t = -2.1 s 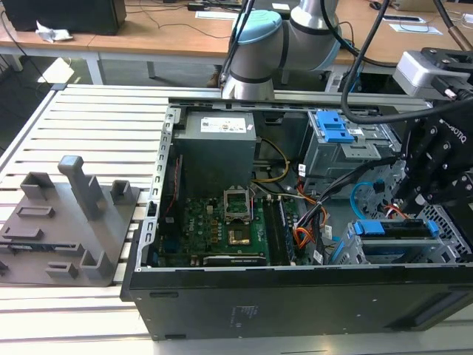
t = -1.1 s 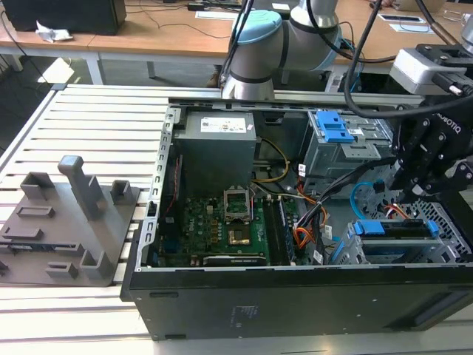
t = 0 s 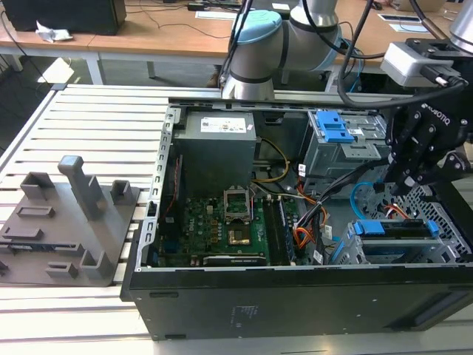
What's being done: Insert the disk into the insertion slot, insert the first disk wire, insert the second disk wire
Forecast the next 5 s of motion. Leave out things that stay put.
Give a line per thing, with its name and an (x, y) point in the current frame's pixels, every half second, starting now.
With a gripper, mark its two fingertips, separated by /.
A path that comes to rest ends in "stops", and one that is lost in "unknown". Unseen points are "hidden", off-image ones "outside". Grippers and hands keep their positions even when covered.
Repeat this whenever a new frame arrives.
blue SATA cable: (361, 197) (360, 196) (359, 196) (360, 197) (361, 197) (361, 197) (361, 197) (361, 197) (363, 199) (365, 202) (367, 205)
gripper: (387, 180)/(396, 191) (379, 179)/(388, 190) (375, 175)/(383, 186) (374, 173)/(383, 184) (369, 178)/(378, 188) (371, 181)/(380, 191) (371, 182)/(380, 192) (374, 185)/(379, 191) (375, 187)/(378, 190) (380, 197)/(383, 200) (386, 210)/(390, 214)

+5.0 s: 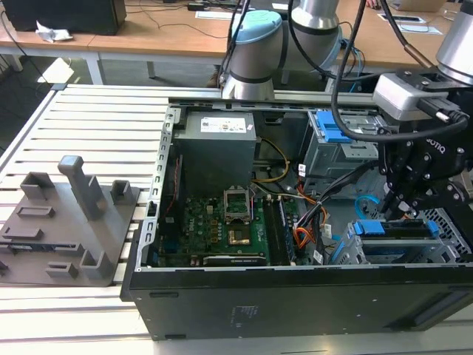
gripper: (386, 210)/(390, 214) (383, 204)/(386, 208) (383, 204)/(386, 208) (382, 203)/(384, 207) (381, 201)/(384, 205) (384, 202)/(386, 205) (388, 202)/(391, 206) (389, 202)/(391, 206) (388, 204)/(390, 208) (389, 207)/(392, 211) (390, 208)/(392, 212)

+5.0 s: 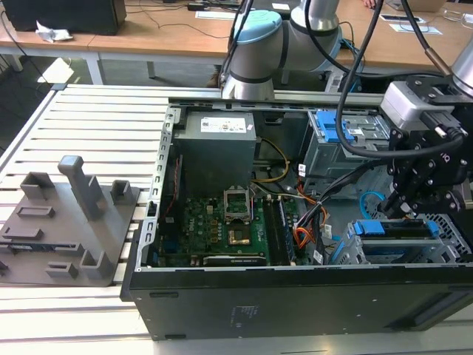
gripper: (390, 208)/(392, 212) (392, 209)/(394, 213) (393, 214)/(396, 218) (393, 214)/(395, 218) (395, 215)/(398, 219) (395, 218)/(398, 222) (395, 219)/(397, 223) (394, 216)/(399, 225) (404, 203)/(409, 212) (415, 196)/(415, 197) (415, 196)/(416, 196)

